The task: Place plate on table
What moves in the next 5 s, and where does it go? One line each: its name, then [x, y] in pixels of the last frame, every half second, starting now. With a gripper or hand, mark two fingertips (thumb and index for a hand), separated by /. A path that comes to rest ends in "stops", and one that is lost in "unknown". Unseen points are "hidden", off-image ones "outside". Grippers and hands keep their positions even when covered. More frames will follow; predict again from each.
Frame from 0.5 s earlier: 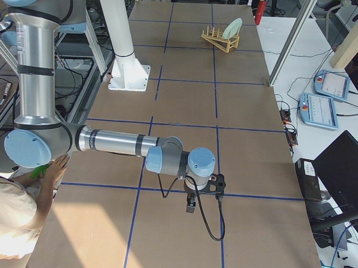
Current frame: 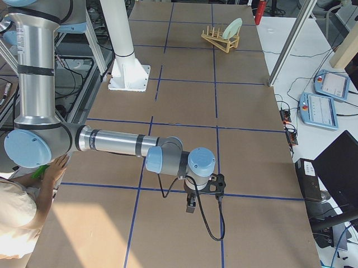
pale green plate: [232, 29] [232, 29] [232, 29] [232, 29] [232, 29] [232, 29] [232, 29] [233, 28] [236, 22] [240, 17] [235, 19]
right gripper: outside outside outside outside [233, 7]/[235, 6] [235, 12]/[237, 10] [237, 17]/[238, 15] [239, 20]/[241, 19] [243, 13]/[245, 12] [248, 7]/[249, 6] [243, 12]/[244, 10]
hand on the left: [37, 173]/[42, 174] [34, 171]/[41, 171] [31, 170]/[39, 169] [27, 167]/[36, 167] [24, 165]/[33, 164] stops

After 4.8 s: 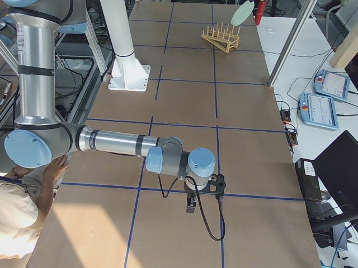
pale green plate: [242, 13] [226, 28] [209, 42] [196, 54] [192, 60] stops
right gripper: [250, 3]/[252, 2] [232, 24]/[233, 23] [214, 45]/[215, 44] [199, 63]/[200, 61] [197, 66]/[197, 63] [207, 51]/[207, 49] [214, 40]/[214, 38] outside outside outside outside
hand on the left: [25, 165]/[34, 165] [25, 165]/[33, 165] [24, 165]/[33, 165] [24, 165]/[32, 165] [24, 165]/[33, 165] [25, 165]/[33, 165] [27, 165]/[35, 165] [30, 166]/[40, 166] [33, 167]/[43, 167] stops
hand on the right: [51, 162]/[62, 155] [51, 163]/[60, 157] [50, 164]/[58, 158] [50, 164]/[56, 159] stops

